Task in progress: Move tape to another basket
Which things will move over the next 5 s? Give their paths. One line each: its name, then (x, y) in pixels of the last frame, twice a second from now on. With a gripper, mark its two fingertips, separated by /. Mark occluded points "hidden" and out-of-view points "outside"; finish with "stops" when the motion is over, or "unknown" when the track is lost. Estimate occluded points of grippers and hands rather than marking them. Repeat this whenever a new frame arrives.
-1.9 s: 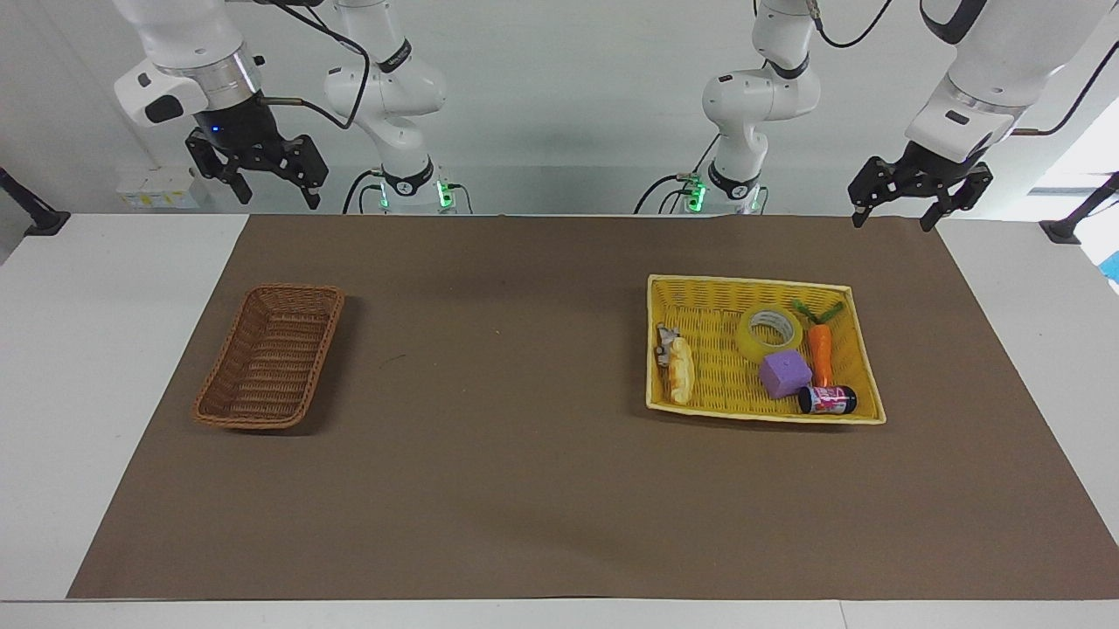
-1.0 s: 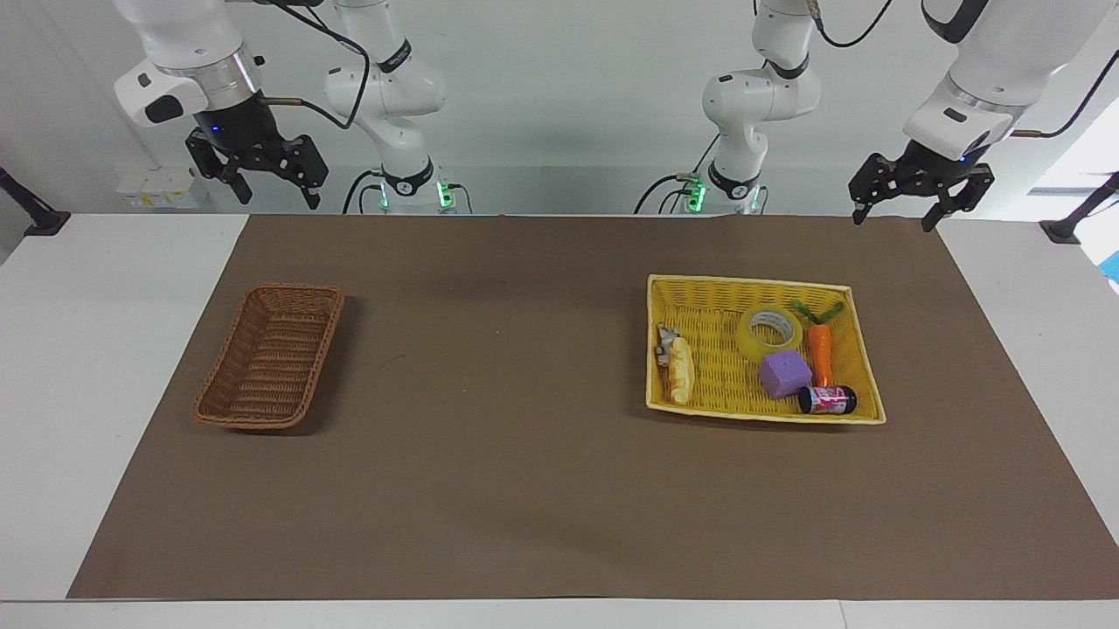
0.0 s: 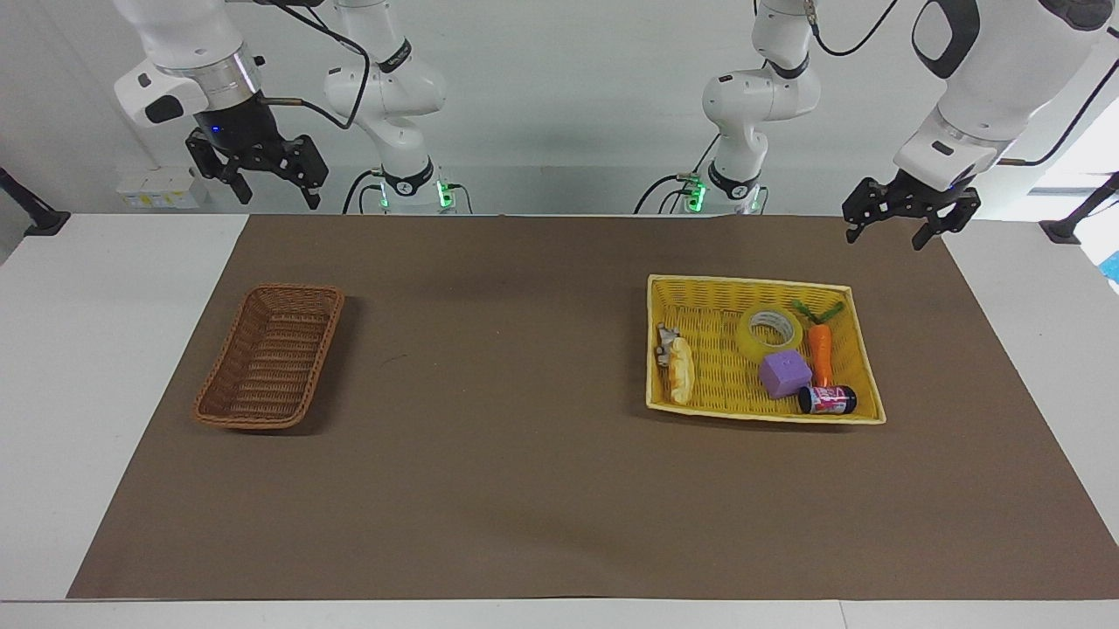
yellow tape roll: (768, 332) (768, 332) (768, 332) (768, 332) (765, 331) (770, 325) (790, 313) (794, 306) (731, 302) (629, 266) (549, 222)
robot's left gripper: (853, 240)/(915, 246) (823, 285)/(879, 290) (806, 305)/(858, 309) (780, 323)/(827, 328) (777, 340)/(802, 342) (781, 332)/(793, 334) (813, 318)/(818, 318) (819, 314)/(824, 315) (748, 309)/(754, 309) (651, 273)/(657, 274) (563, 226)/(568, 227)
robot's right gripper: (249, 199)/(312, 204) (249, 199)/(312, 204) (249, 199)/(313, 204) (250, 199)/(313, 204) (250, 199)/(313, 204) (250, 199)/(313, 204) (250, 199)/(313, 204) (282, 201)/(341, 200) (314, 193)/(370, 186) (328, 194)/(382, 184) (390, 213)/(437, 193)

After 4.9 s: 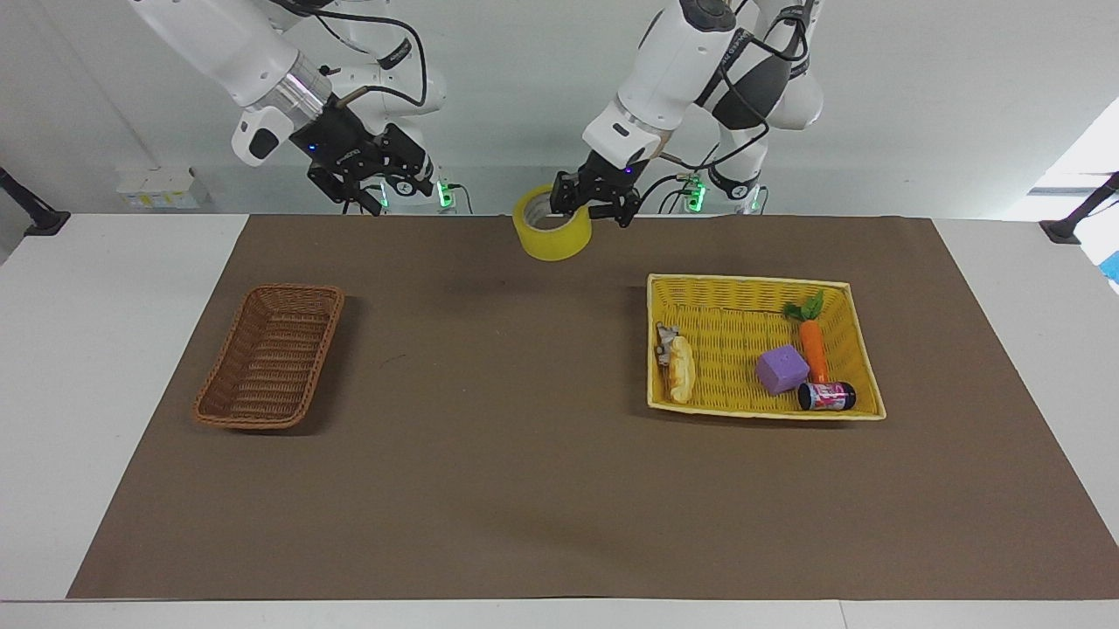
yellow tape roll: (553, 224) (520, 207) (491, 192) (489, 192) (488, 190) (486, 189) (485, 189) (479, 190) (460, 193) (407, 200) (313, 246)
robot's left gripper: (571, 231)/(577, 232) (514, 204)/(520, 206) (508, 203)/(514, 205) (507, 202)/(512, 204) (506, 201)/(512, 203) (505, 200)/(510, 202) (503, 200)/(508, 202) (487, 184)/(520, 199) (512, 165)/(558, 185) (594, 223)/(639, 232) (675, 258)/(723, 258)
robot's right gripper: (381, 210)/(428, 192) (423, 224)/(468, 201) (424, 222)/(465, 196) (425, 219)/(465, 191) (428, 218)/(468, 187) (440, 213)/(480, 184) (456, 208)/(476, 194) (461, 206)/(466, 203) (461, 206)/(465, 203) (401, 210)/(405, 207) (297, 253)/(301, 253)

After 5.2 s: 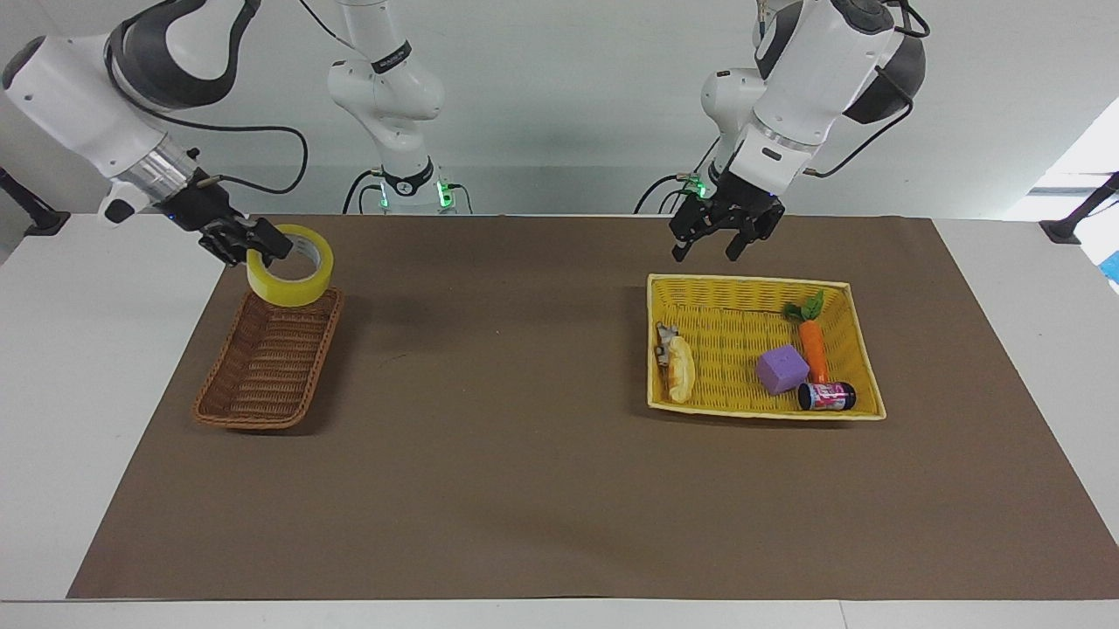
yellow tape roll: (290, 266) (273, 313) (273, 328) (274, 338) (276, 344) (273, 349) stops
robot's left gripper: (679, 258)/(728, 257) (676, 251)/(726, 250) (769, 271)/(810, 259) (829, 275)/(861, 257) (826, 275)/(858, 256) (826, 269)/(868, 254) (883, 271)/(937, 262) (880, 263)/(938, 257) (877, 258)/(936, 253) (868, 234)/(926, 229) (870, 233)/(928, 229)
robot's right gripper: (276, 274)/(280, 274) (262, 318)/(265, 317) (262, 335)/(265, 334) (263, 345)/(266, 344) (261, 349)/(274, 345) (233, 352)/(271, 342) (217, 352)/(265, 343) (248, 328)/(301, 329) (268, 276)/(323, 281) (219, 206)/(281, 215) (285, 191)/(344, 204)

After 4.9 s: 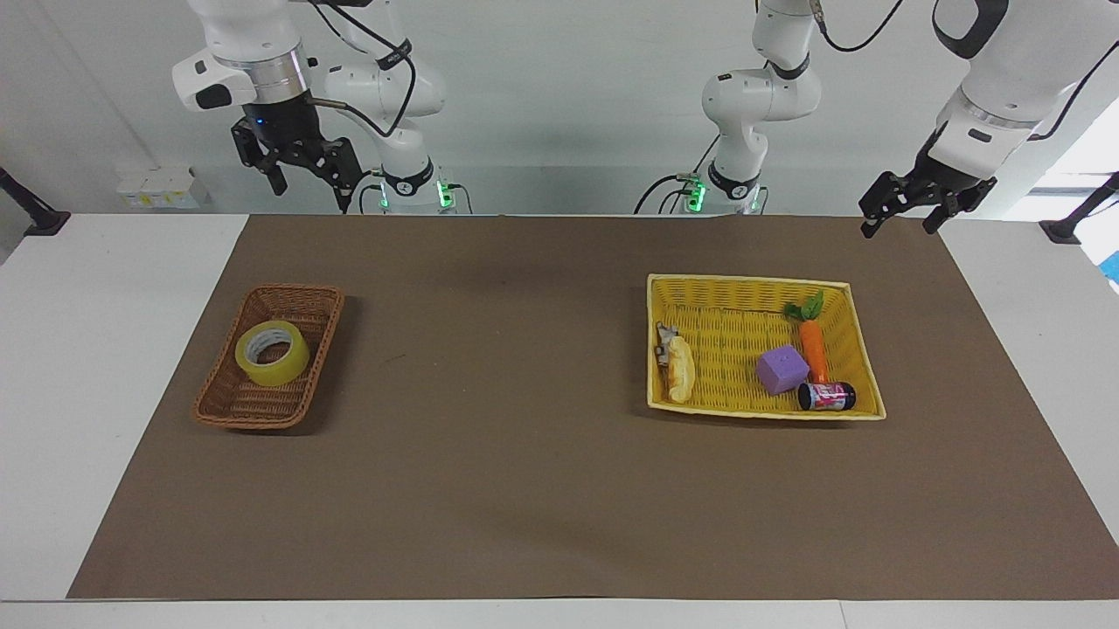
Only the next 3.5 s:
robot's right gripper: (280, 191)/(339, 205) (241, 177)/(302, 190) (242, 183)/(303, 195) (252, 185)/(312, 195) (255, 185)/(317, 190) (261, 184)/(322, 188) stops

